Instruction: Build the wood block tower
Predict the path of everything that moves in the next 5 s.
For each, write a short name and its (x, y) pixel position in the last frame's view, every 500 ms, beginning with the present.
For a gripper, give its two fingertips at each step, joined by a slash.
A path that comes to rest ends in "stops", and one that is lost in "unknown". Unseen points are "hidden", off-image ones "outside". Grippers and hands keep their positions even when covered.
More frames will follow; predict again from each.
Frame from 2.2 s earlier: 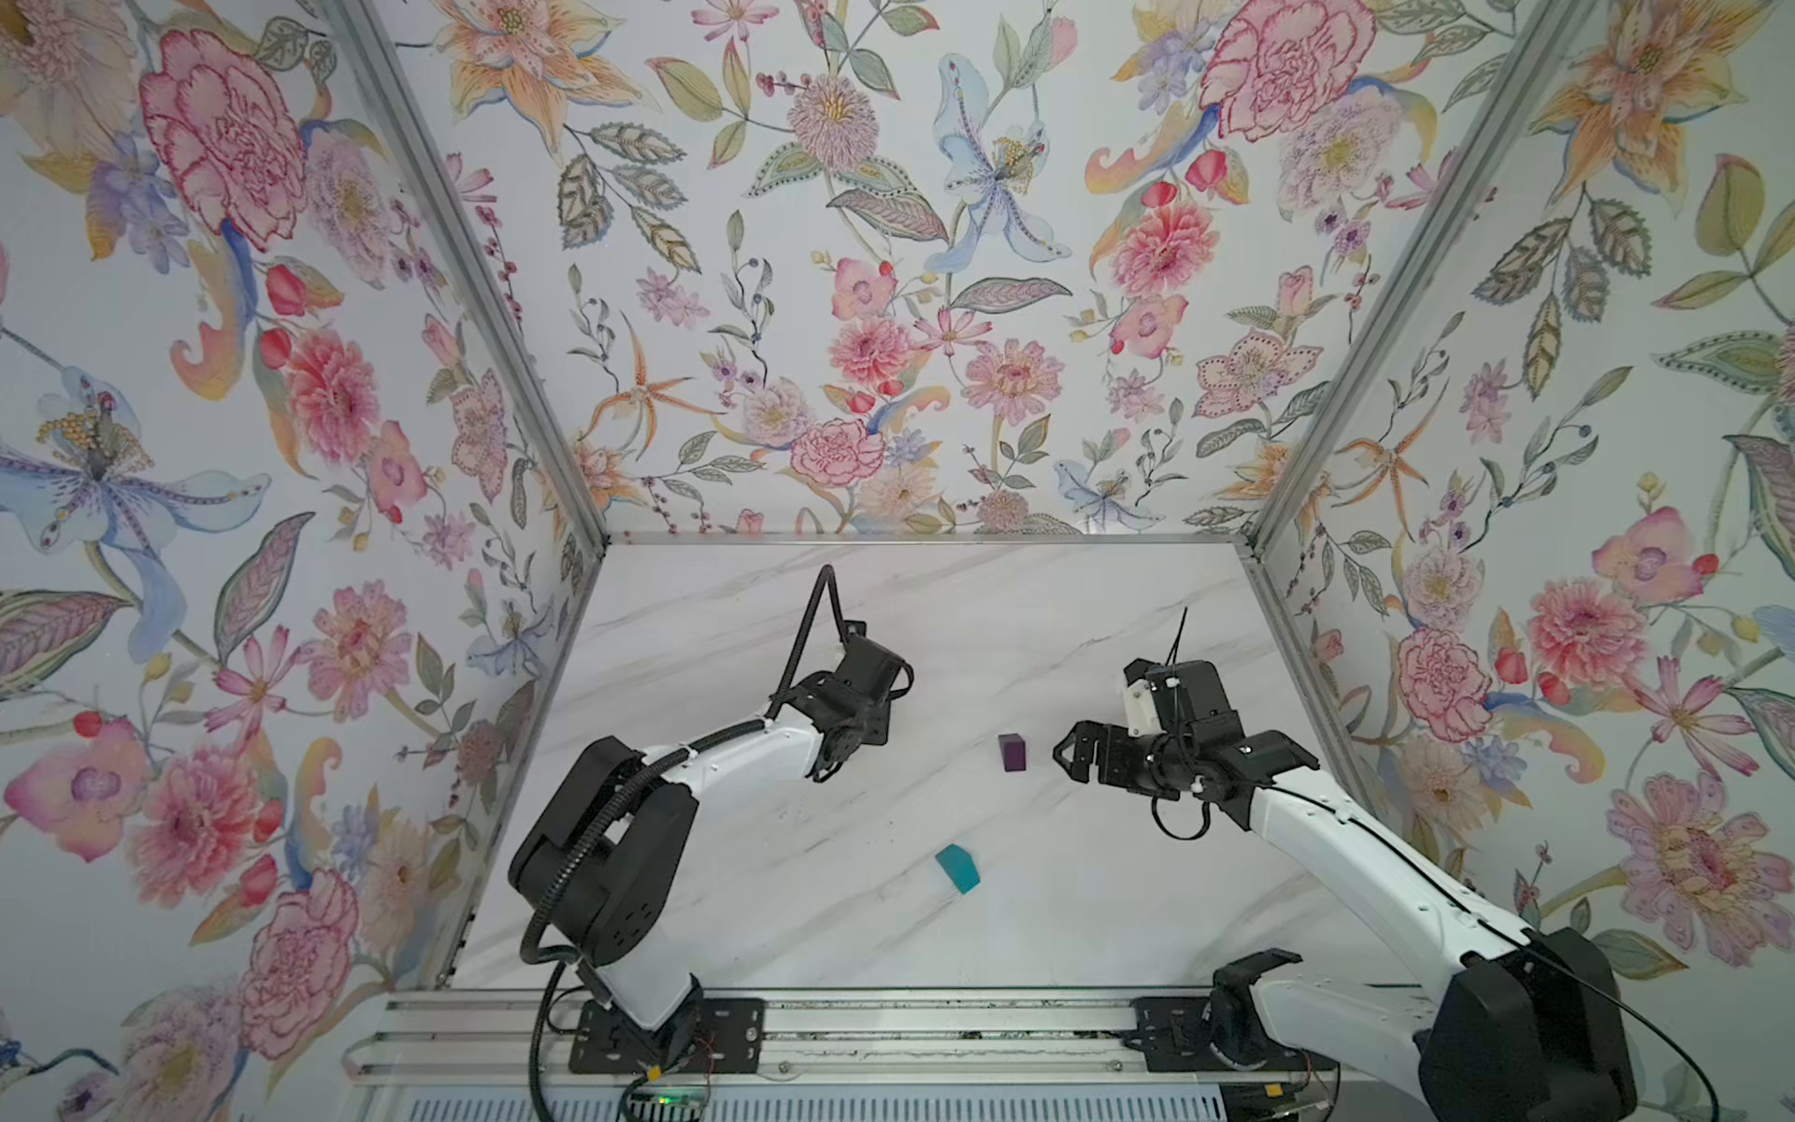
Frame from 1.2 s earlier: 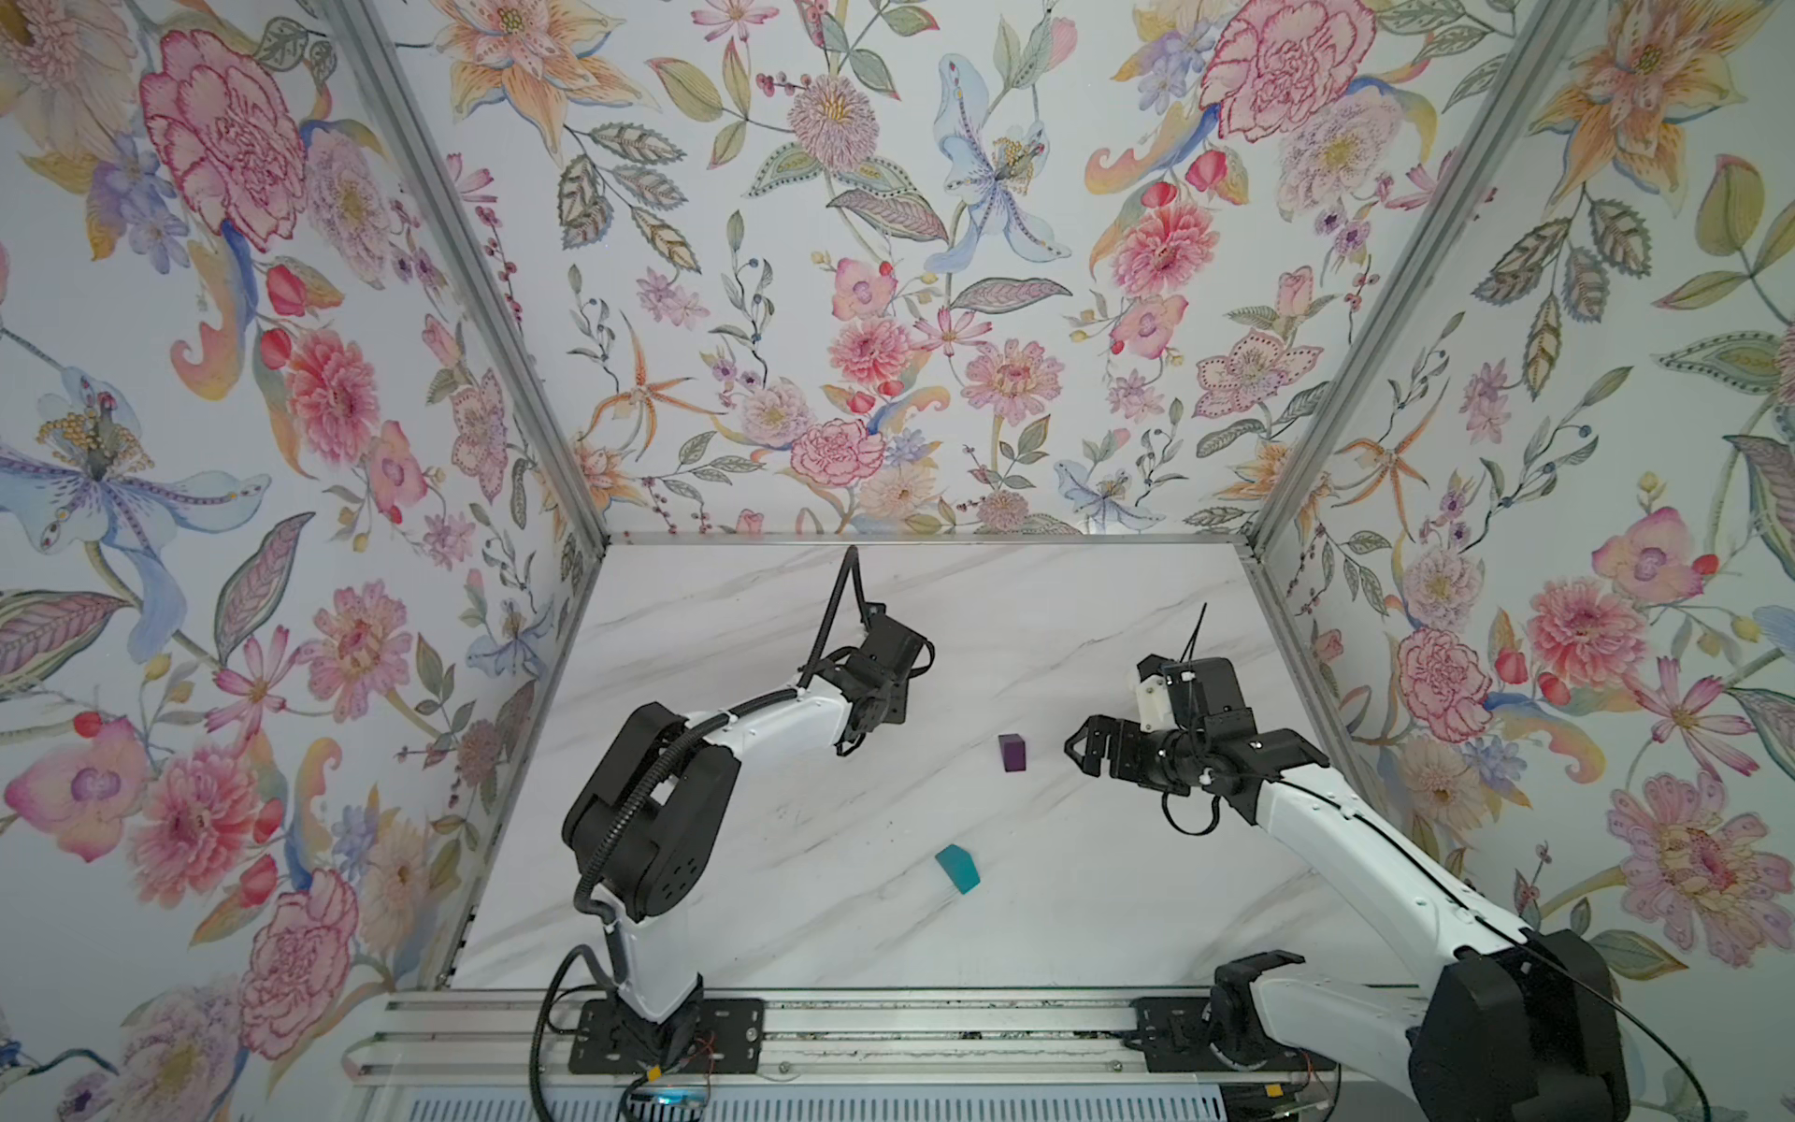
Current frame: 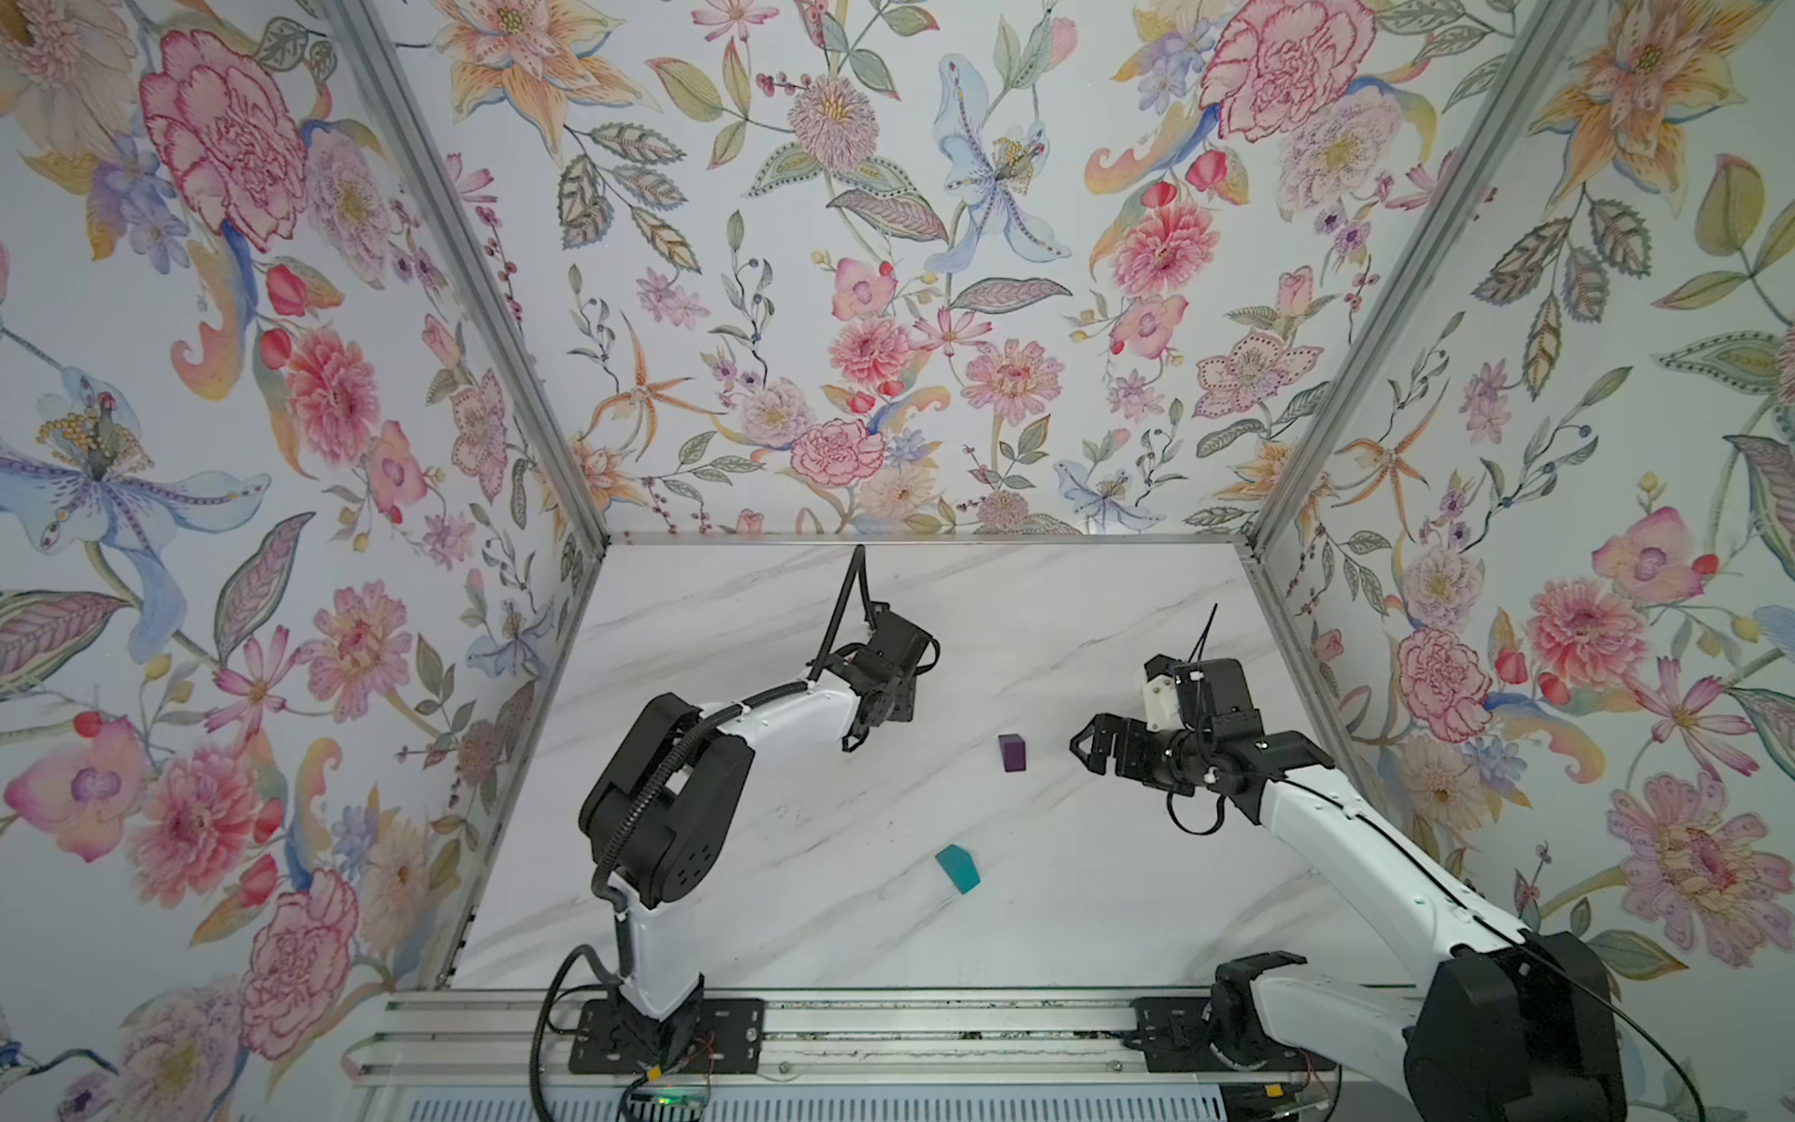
robot's left gripper: (846, 691)/(896, 687) (835, 644)/(891, 636) (782, 690)/(838, 682) (768, 737)/(825, 730) (778, 767)/(845, 762) (784, 766)/(848, 761) (767, 768)/(832, 759) (752, 778)/(817, 765) stops
robot's right gripper: (1072, 745)/(1132, 762) (1072, 746)/(1132, 762) (1033, 740)/(1095, 749) (992, 767)/(1059, 767) (975, 792)/(1044, 786) (959, 822)/(1028, 808) (952, 876)/(1002, 860) (950, 893)/(988, 878) (931, 875)/(956, 865) (906, 833)/(933, 826) (908, 841)/(936, 832)

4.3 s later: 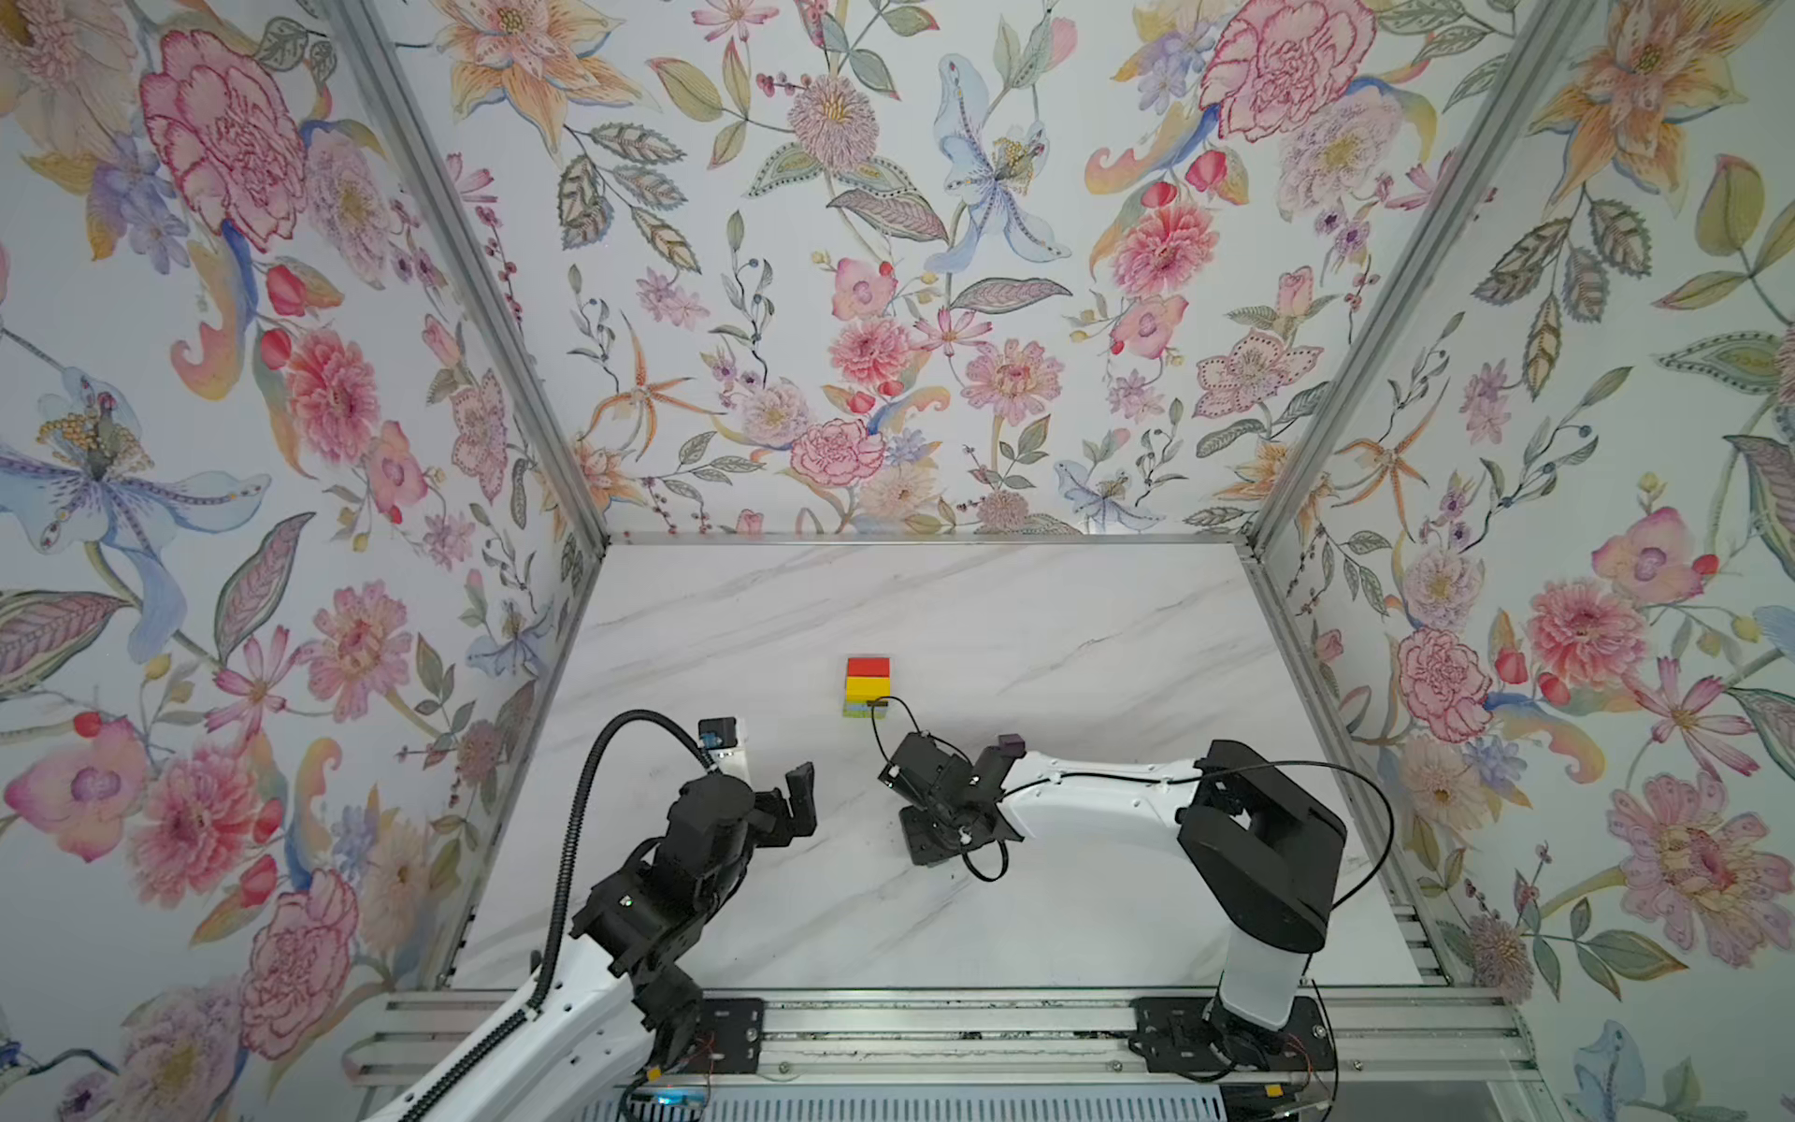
robot's left gripper: (746, 780)/(812, 766) (747, 780)/(813, 766) (748, 778)/(814, 765) (748, 780)/(814, 767) (748, 780)/(814, 766) (749, 780)/(814, 767) (733, 778)/(801, 761) (741, 757)/(808, 742) stops
robot's right gripper: (916, 842)/(940, 835) (905, 834)/(934, 827) (915, 845)/(943, 836) (909, 836)/(936, 828) (911, 836)/(934, 829) (905, 827)/(926, 821) (883, 766)/(904, 760) (856, 693)/(877, 689) (844, 670)/(864, 668) stops

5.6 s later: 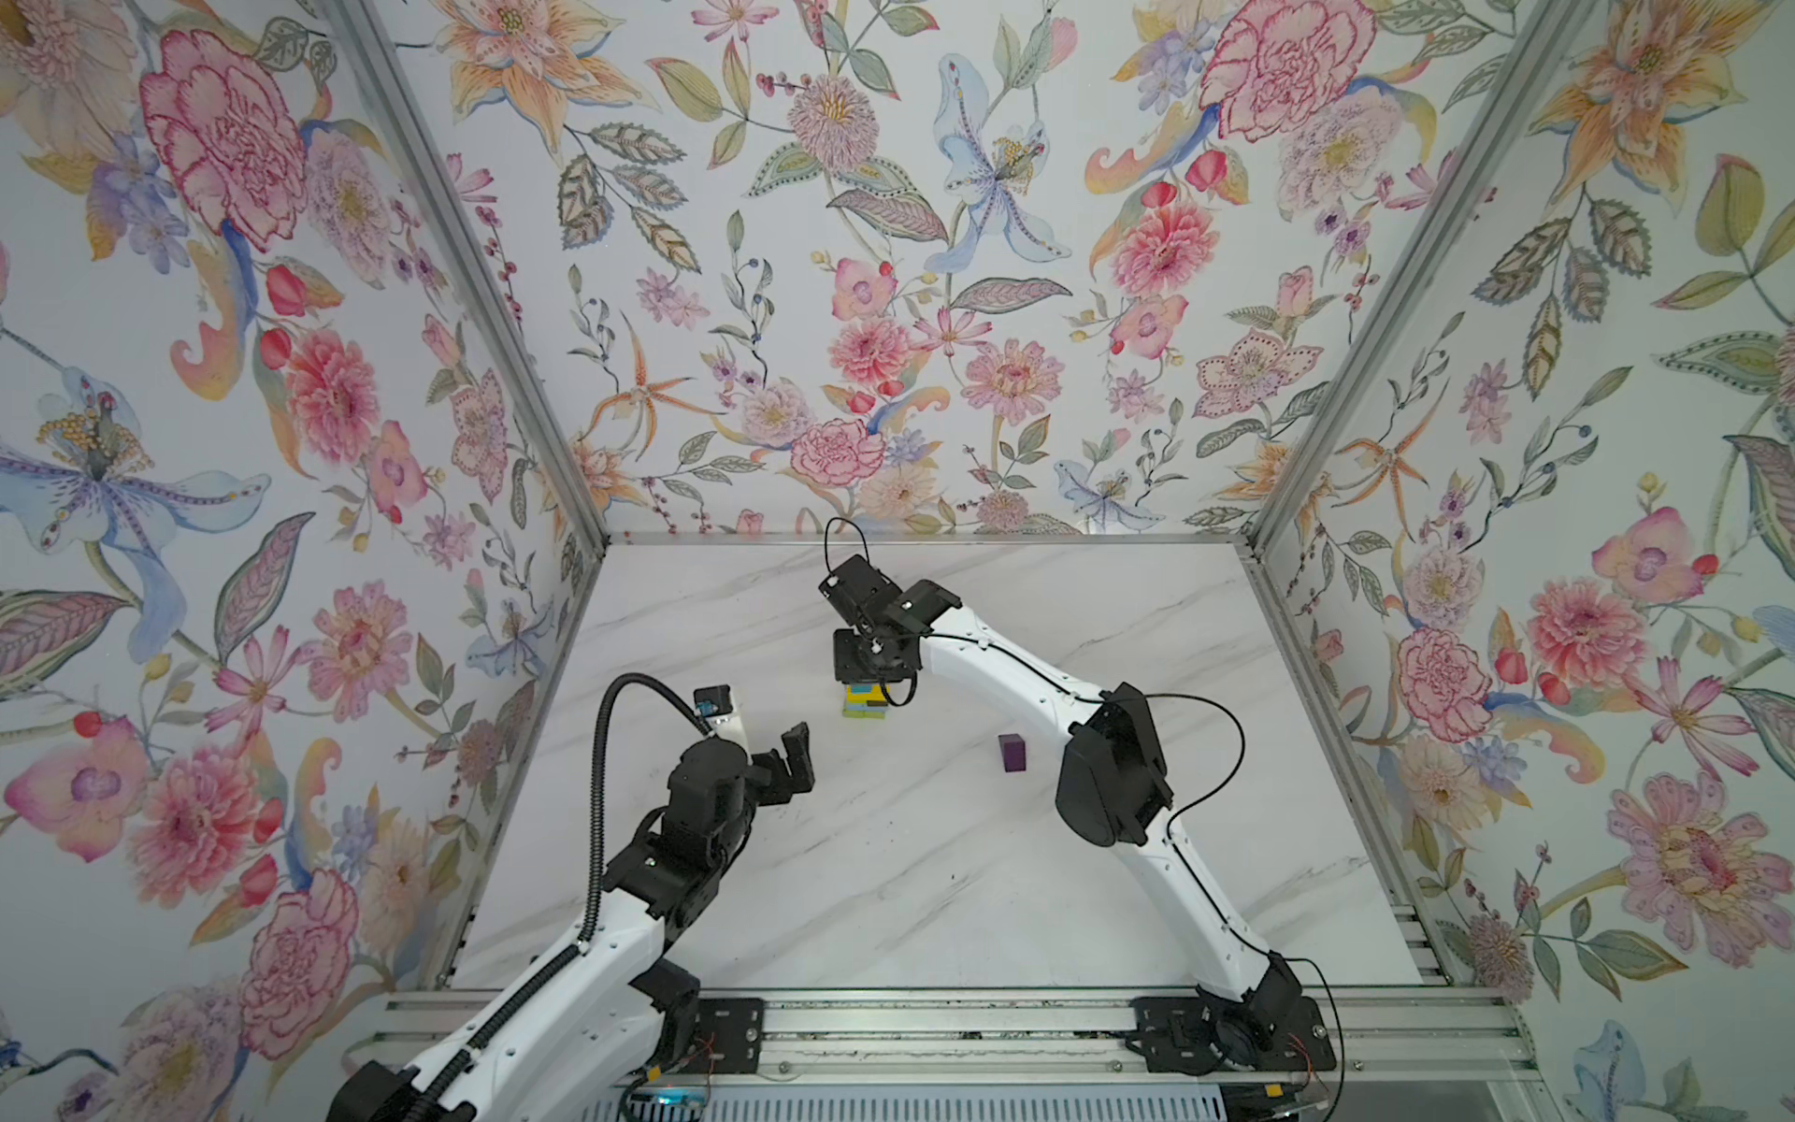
robot's left gripper: (743, 744)/(806, 726) (743, 745)/(806, 727) (760, 718)/(823, 702) (794, 707)/(860, 694) (812, 695)/(870, 684) (833, 684)/(883, 676) (838, 679)/(883, 672) (846, 673)/(884, 667) stops
robot's right gripper: (846, 667)/(870, 667) (837, 664)/(877, 663) (885, 623)/(958, 619) (979, 728)/(1050, 722) (998, 746)/(1069, 741) (1018, 749)/(1087, 748) (1032, 745)/(1100, 748) stops

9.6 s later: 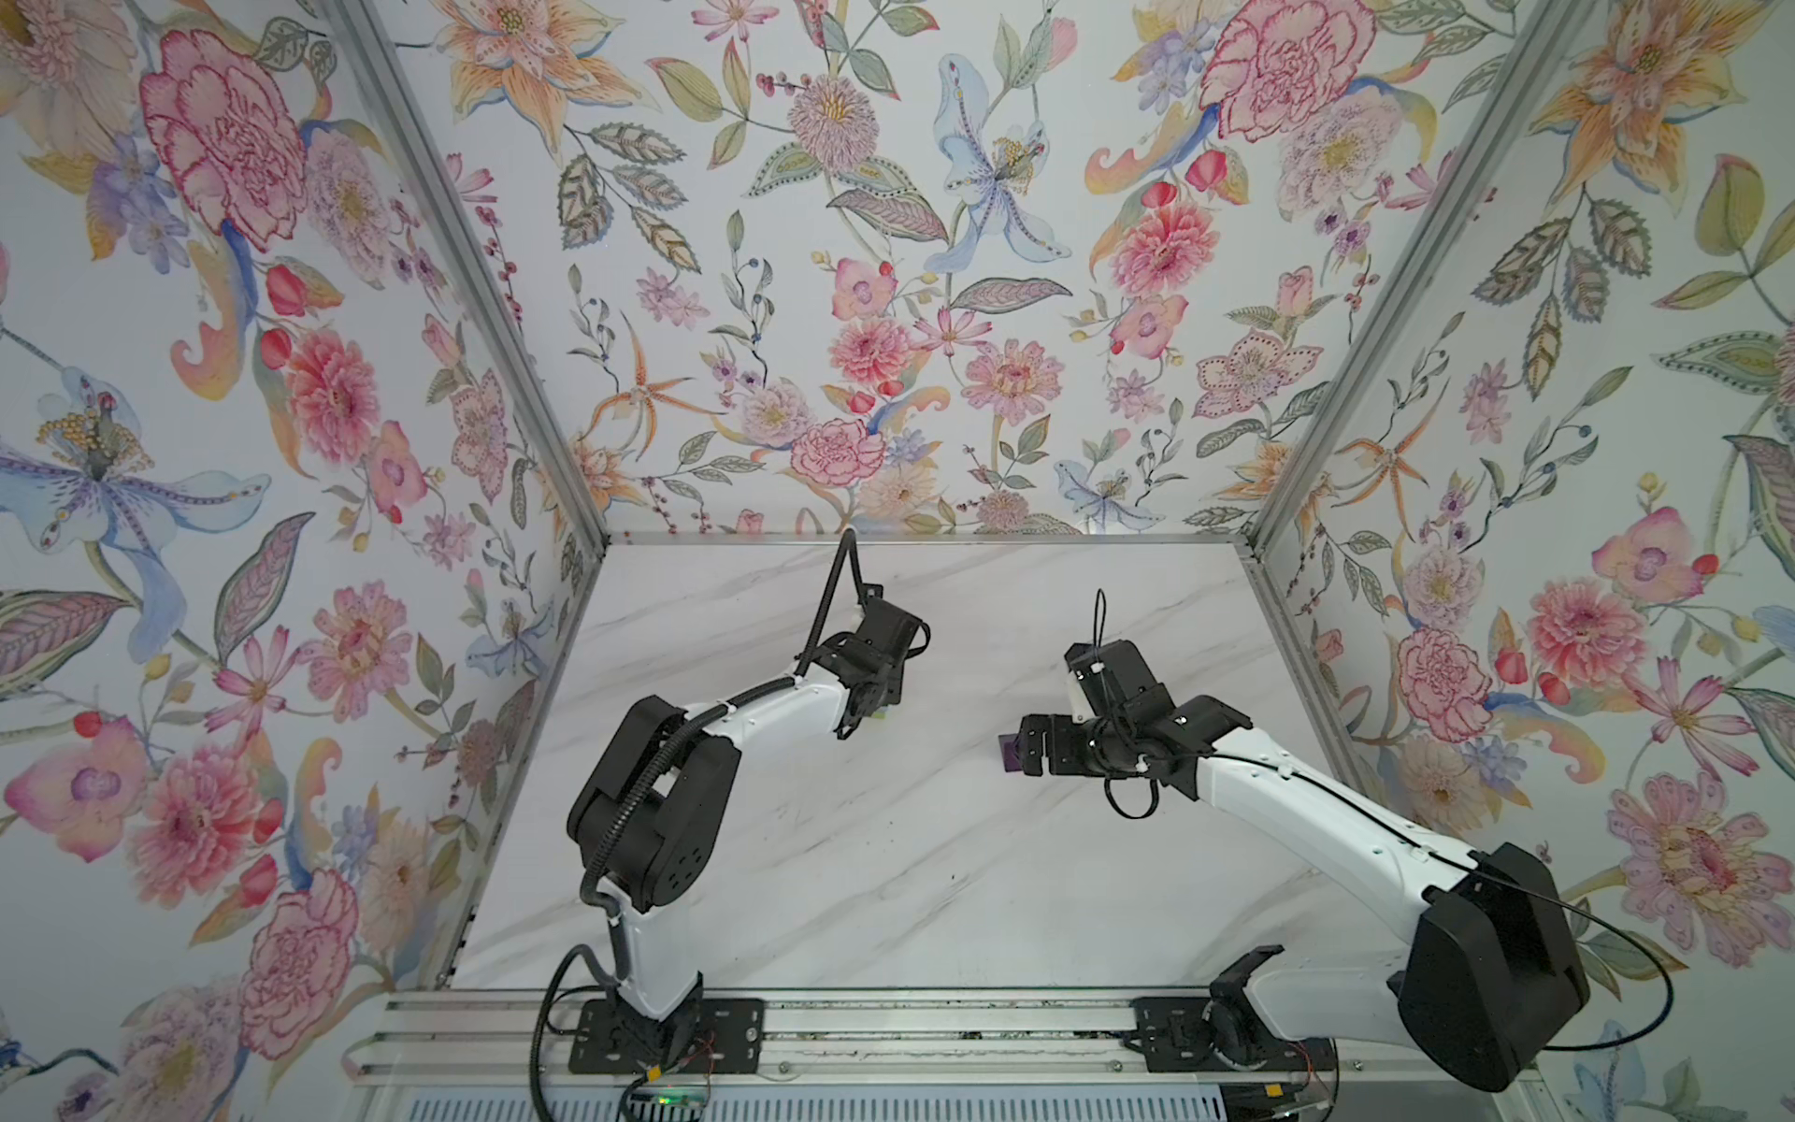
purple block: (1013, 752) (1013, 752) (1013, 752) (1013, 752) (1013, 752) (1013, 752) (1013, 752) (1011, 752) (1005, 752) (983, 741) (947, 703)
robot's left gripper: (849, 669)/(882, 667) (842, 653)/(888, 650) (803, 629)/(863, 622) (748, 715)/(822, 706) (766, 749)/(834, 743) (776, 751)/(843, 746) stops
robot's right gripper: (1014, 749)/(1081, 751) (1013, 747)/(1079, 748) (1014, 746)/(1078, 747) (997, 746)/(1055, 745) (987, 743)/(1038, 740) (992, 746)/(1029, 742) (1000, 749)/(1021, 747) (1000, 749)/(1020, 747) (994, 750)/(1014, 748) (975, 742)/(995, 740) (938, 692)/(959, 691)

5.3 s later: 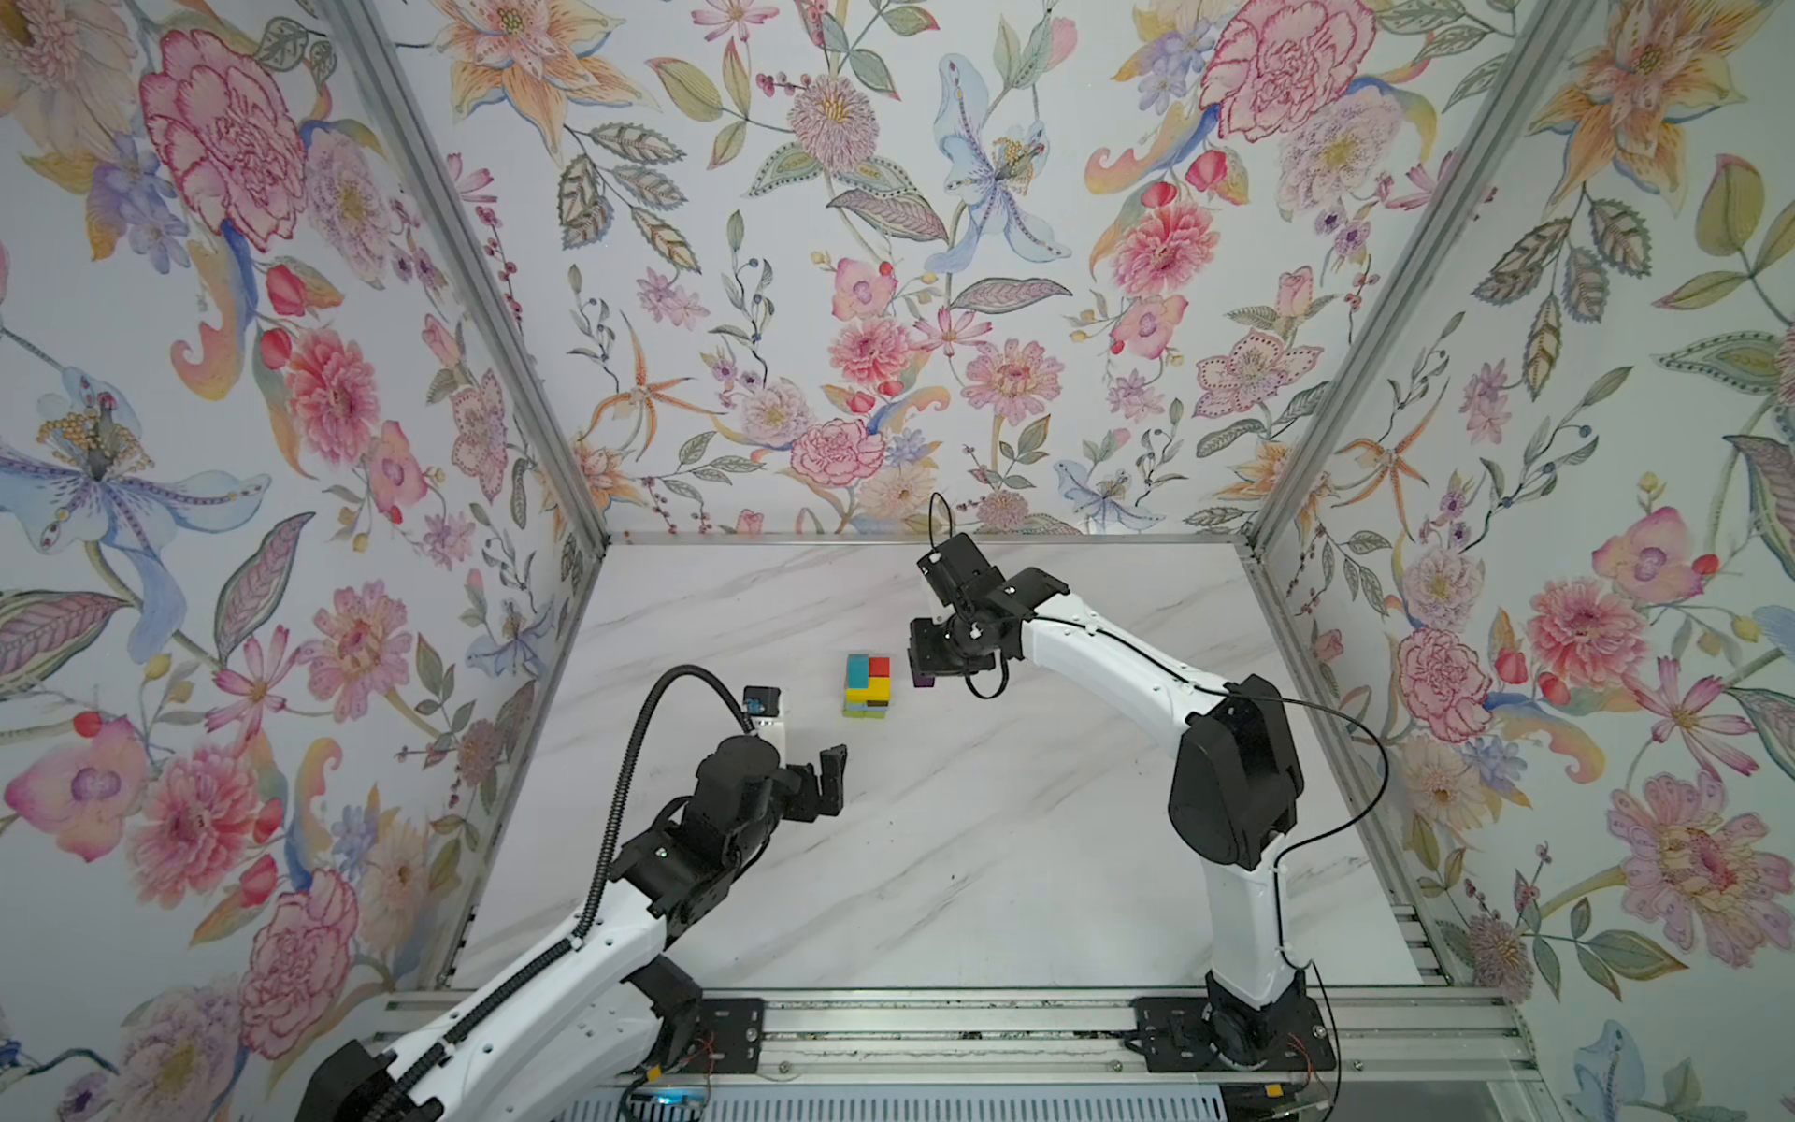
purple block: (923, 670) (899, 663) (890, 662) stops
robot's right gripper: (912, 663)/(931, 662) (884, 652)/(904, 652) (877, 656)/(897, 656) (875, 662)/(894, 662) stops

